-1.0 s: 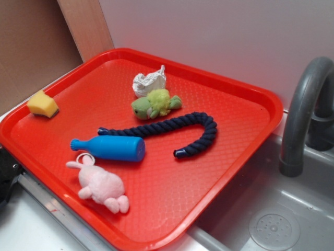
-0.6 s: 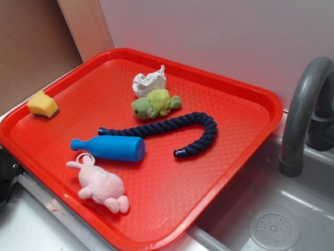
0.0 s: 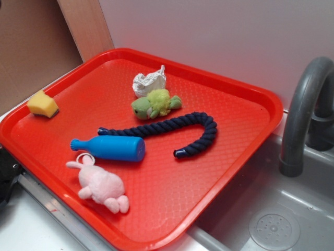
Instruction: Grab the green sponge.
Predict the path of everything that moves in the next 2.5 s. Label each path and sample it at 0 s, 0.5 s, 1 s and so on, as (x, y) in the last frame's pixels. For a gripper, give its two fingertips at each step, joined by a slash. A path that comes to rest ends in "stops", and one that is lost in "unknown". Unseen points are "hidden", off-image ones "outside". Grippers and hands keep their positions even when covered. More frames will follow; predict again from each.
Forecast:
yellow sponge with dark scouring pad: (43, 105) (43, 105) (43, 105) (44, 104) (47, 103) (50, 103)
robot's right gripper: outside outside/(9, 5) (1, 61)/(29, 39) (16, 100)/(32, 78) (22, 108)/(40, 85) (36, 112)/(58, 90)

